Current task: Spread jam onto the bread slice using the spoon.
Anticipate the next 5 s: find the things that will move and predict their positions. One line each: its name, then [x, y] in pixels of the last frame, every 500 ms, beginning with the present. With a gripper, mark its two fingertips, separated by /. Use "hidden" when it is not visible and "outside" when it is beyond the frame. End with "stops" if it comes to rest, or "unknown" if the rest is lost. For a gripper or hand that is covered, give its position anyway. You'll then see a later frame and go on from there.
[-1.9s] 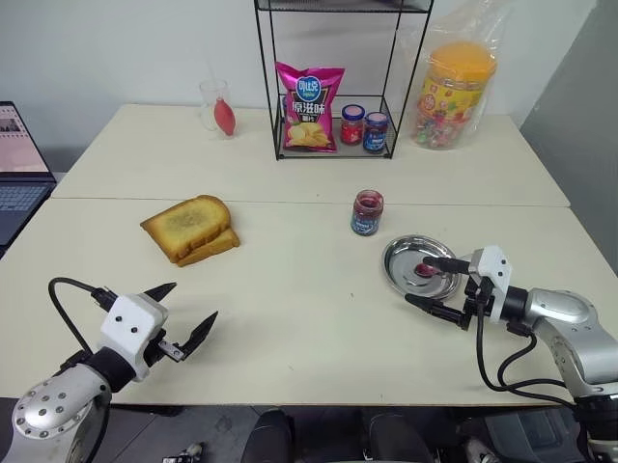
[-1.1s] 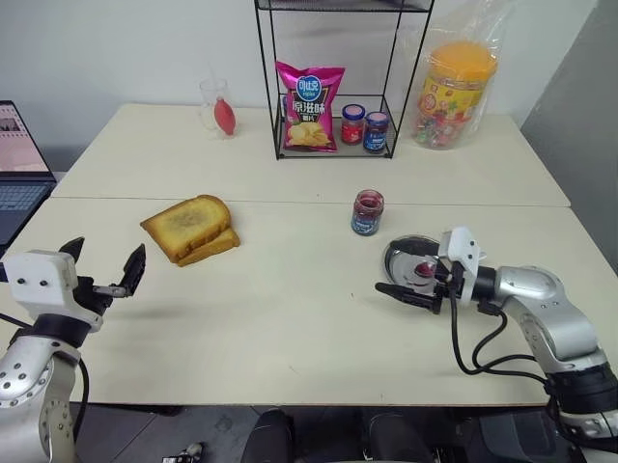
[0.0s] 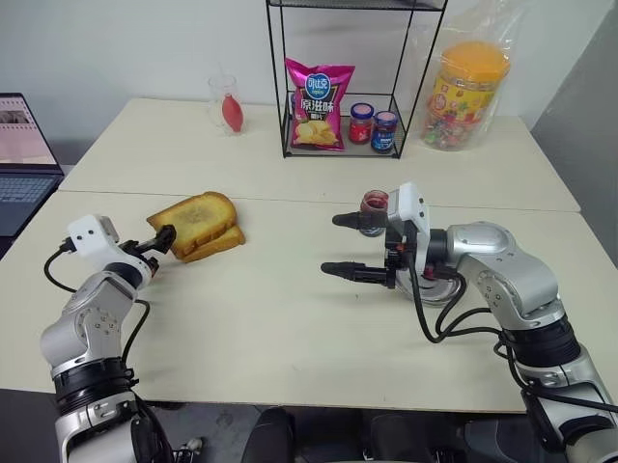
toasted bread slice: [194, 223] [194, 223] [195, 223] [196, 224] [213, 225] [270, 258] [305, 278] [302, 279] stops
left gripper: [170, 228]/[166, 245] [173, 224]/[172, 242] [172, 224]/[176, 239] [169, 224]/[174, 238] [182, 219]/[182, 230] [244, 243]/[240, 250] [285, 263]/[277, 266] [282, 268]/[265, 265] [279, 273]/[253, 264] [281, 263]/[266, 274] [309, 246]/[320, 300]
right gripper: [332, 220]/[321, 267] [332, 221]/[321, 269] [333, 220]/[321, 269] [334, 219]/[321, 268] [341, 221]/[330, 270] [373, 231]/[363, 281] [389, 252]/[381, 304] [391, 258]/[384, 312] [393, 265]/[387, 320] [434, 252]/[448, 286] [503, 230]/[547, 229]

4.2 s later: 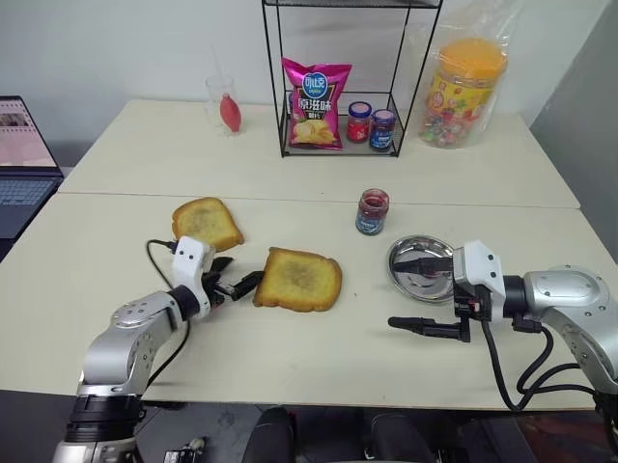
metal spoon: [453, 265] [453, 265] [452, 265] [450, 263] [449, 263] [432, 222] [412, 171] [393, 162] [381, 181] [378, 189] [384, 186]
left gripper: [264, 273]/[234, 258] [292, 256]/[287, 284] [315, 251]/[324, 306] [330, 265]/[336, 322] [327, 268]/[332, 325] [311, 251]/[323, 301] [291, 229]/[312, 270] [287, 224]/[313, 261] stops
right gripper: [393, 266]/[388, 321] [462, 243]/[488, 263] [493, 234]/[527, 236] [466, 245]/[475, 253] [468, 245]/[469, 252] [449, 196]/[451, 204] [426, 136]/[428, 143] [396, 132]/[397, 138] [377, 156]/[379, 162] [375, 167]/[377, 173] [385, 165]/[387, 171]

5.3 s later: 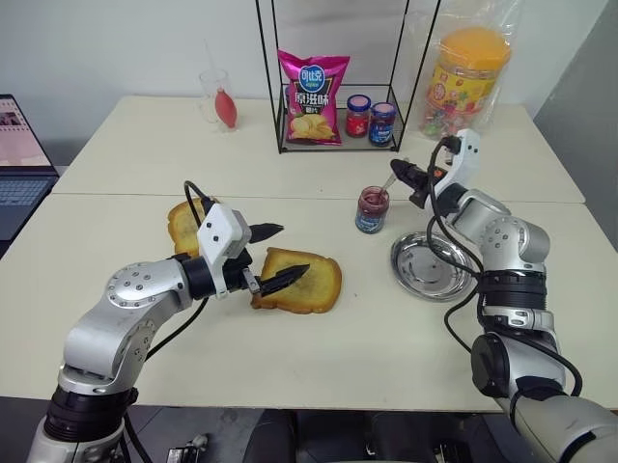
metal spoon: [388, 183] [389, 184] [388, 182] [388, 182] [389, 181] [391, 180] [394, 180] [398, 179] [401, 178] [401, 179] [359, 179]
left gripper: [284, 227]/[310, 265] [284, 229]/[309, 267] [285, 231]/[310, 270] [286, 233]/[310, 271] [287, 233]/[311, 272] [287, 234]/[311, 272] [286, 234]/[311, 272] [286, 234]/[310, 273] [286, 234]/[310, 273] [281, 232]/[305, 269] [243, 271]/[269, 307]
right gripper: [392, 161]/[395, 168] [395, 162]/[398, 169] [399, 158]/[401, 166] [399, 158]/[402, 166] [401, 156]/[404, 164] [403, 155]/[406, 163] [408, 154]/[411, 162] [414, 153]/[417, 161] [420, 153]/[423, 162] [419, 156]/[422, 165] [374, 149]/[378, 157]

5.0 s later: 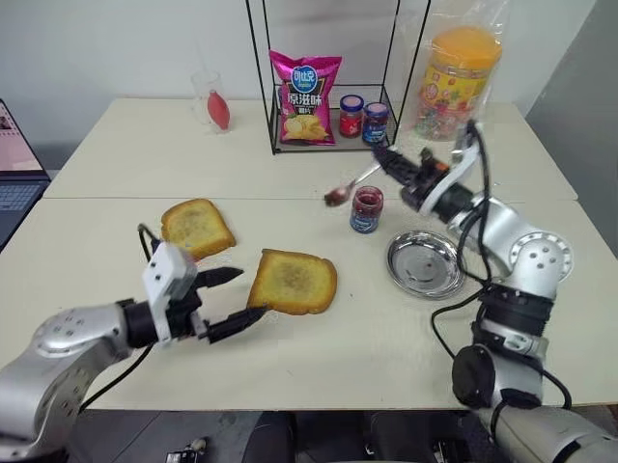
metal spoon: [359, 179] [296, 242] [294, 238] [296, 248] [299, 255] [301, 259] [306, 228] [298, 252] [297, 255] [295, 252] [300, 259]
left gripper: [243, 271]/[269, 307] [227, 298]/[253, 334] [224, 294]/[249, 329] [225, 290]/[249, 326] [227, 290]/[252, 327] [230, 291]/[254, 327] [231, 294]/[255, 330] [221, 305]/[243, 340] stops
right gripper: [374, 149]/[378, 157] [296, 212]/[298, 217] [287, 210]/[289, 215] [289, 225]/[284, 231] [288, 237]/[284, 245] [291, 243]/[287, 252] [301, 202]/[297, 207] [300, 223]/[302, 228] [300, 226]/[302, 231] [298, 223]/[301, 228] [303, 230]/[305, 234]

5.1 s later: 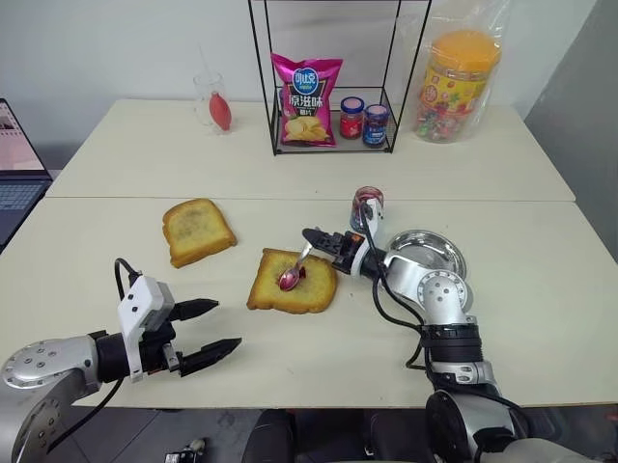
metal spoon: [300, 260] [300, 256] [305, 246] [303, 262] [295, 261] [300, 261] [310, 250] [316, 248] [321, 248] [325, 244] [379, 237]
left gripper: [219, 303]/[242, 339] [220, 305]/[242, 340] [219, 305]/[242, 341] [221, 304]/[243, 342] [223, 307]/[244, 345] [223, 308]/[244, 345] [226, 309]/[246, 347] [229, 305]/[249, 344] [232, 299]/[253, 340] [237, 293]/[257, 336] [281, 277]/[299, 323]
right gripper: [303, 231]/[305, 235] [304, 227]/[306, 232] [310, 215]/[312, 220] [306, 231]/[308, 236] [297, 231]/[300, 235] [302, 233]/[304, 238] [315, 220]/[317, 225] [320, 217]/[322, 222] [323, 216]/[325, 222] [327, 211]/[329, 217] [387, 209]/[389, 215]

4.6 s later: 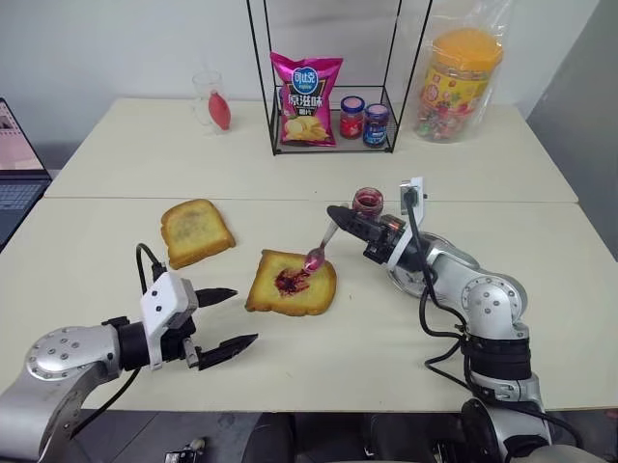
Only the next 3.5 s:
metal spoon: [325, 239] [387, 237] [449, 235] [466, 249] [458, 255] [445, 260] [442, 259] [447, 260]
left gripper: [238, 291]/[259, 335] [287, 275]/[305, 321] [335, 259]/[352, 308] [363, 252]/[380, 302] [368, 252]/[385, 301] [347, 241]/[364, 289] [263, 222]/[285, 265] [192, 258]/[223, 297]
right gripper: [327, 207]/[329, 213] [397, 209]/[399, 215] [466, 210]/[468, 218] [484, 228]/[486, 235] [479, 230]/[483, 238] [476, 224]/[489, 230] [482, 213]/[503, 223] [474, 232]/[451, 267]

